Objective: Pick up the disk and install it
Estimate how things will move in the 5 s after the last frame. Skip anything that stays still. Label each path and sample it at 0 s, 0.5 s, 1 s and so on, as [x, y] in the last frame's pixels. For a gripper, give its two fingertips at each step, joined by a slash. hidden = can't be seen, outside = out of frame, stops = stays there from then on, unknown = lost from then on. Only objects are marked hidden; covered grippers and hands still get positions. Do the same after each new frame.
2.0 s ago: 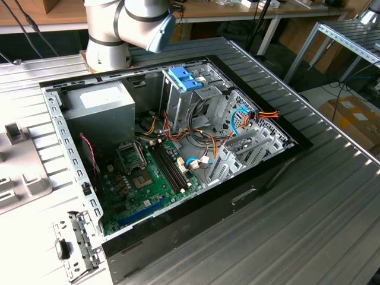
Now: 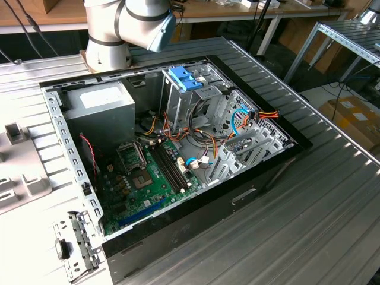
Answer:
hard disk in blue caddy: hidden hidden hidden [0, 155] [1, 152] [2, 149] [3, 148] [3, 146] [4, 145] stops

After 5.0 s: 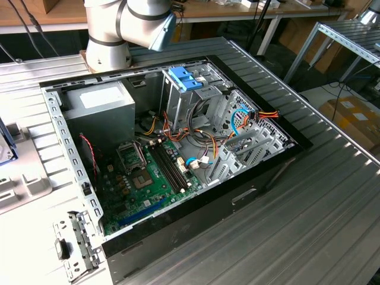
hard disk in blue caddy: [5, 144] [6, 142] [6, 141] [7, 140] [8, 139] [8, 137] [9, 136] [10, 134] [11, 132] [12, 130] [13, 129]

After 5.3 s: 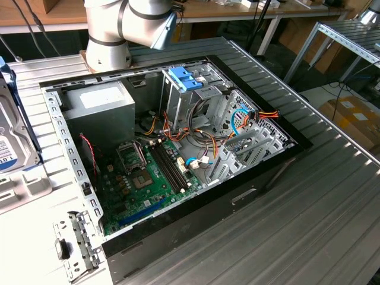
hard disk in blue caddy: [13, 128] [14, 127] [16, 128] [19, 128] [20, 129] [22, 130] [24, 130] [26, 131] [28, 131] [30, 132] [33, 132]
gripper: outside outside outside outside outside outside outside/[4, 149] [2, 130]/[9, 148] [9, 129]/[17, 147] [14, 129]/[21, 146] [17, 129]/[25, 146]

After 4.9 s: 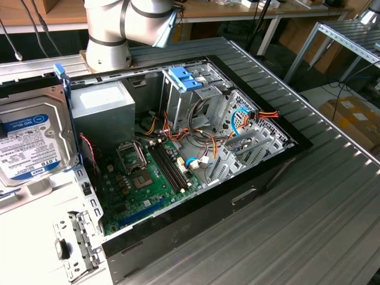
hard disk in blue caddy: [32, 132] [35, 133] [37, 133] [40, 134] [43, 134] [46, 134] [49, 134] [52, 134] [56, 134] [59, 134] [63, 133]
gripper: [17, 129]/[24, 146] [20, 129]/[28, 146] [24, 128]/[32, 146] [28, 128]/[36, 146] [33, 128]/[41, 145] [38, 128]/[47, 145] [42, 128]/[51, 145] [46, 128]/[55, 145] [50, 128]/[59, 145] [54, 127]/[63, 144] [59, 127]/[69, 143]

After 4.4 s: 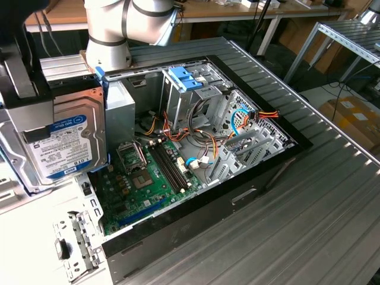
hard disk in blue caddy: [58, 134] [62, 133] [65, 133] [71, 130] [76, 129] [81, 127] [84, 127] [87, 127] [90, 127] [94, 128] [98, 128]
gripper: [54, 128]/[63, 144] [58, 127]/[68, 144] [62, 124]/[71, 140] [66, 122]/[76, 138] [74, 120]/[84, 137] [79, 120]/[89, 136] [82, 120]/[92, 136] [86, 120]/[95, 136] [89, 120]/[99, 136] [93, 120]/[103, 136] [97, 120]/[108, 136]

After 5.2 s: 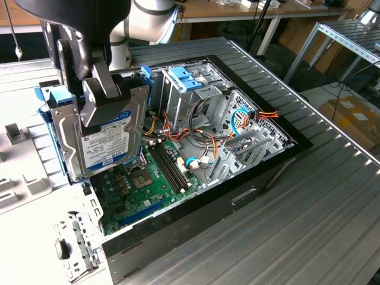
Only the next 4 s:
hard disk in blue caddy: [99, 128] [103, 128] [106, 128] [109, 128] [113, 128] [116, 128] [120, 128] [123, 128] [126, 128]
gripper: [99, 120]/[109, 136] [102, 120]/[112, 136] [105, 119]/[116, 135] [108, 119]/[118, 135] [111, 118]/[122, 134] [114, 118]/[125, 134] [118, 118]/[129, 134] [121, 117]/[132, 133] [124, 117]/[134, 132]

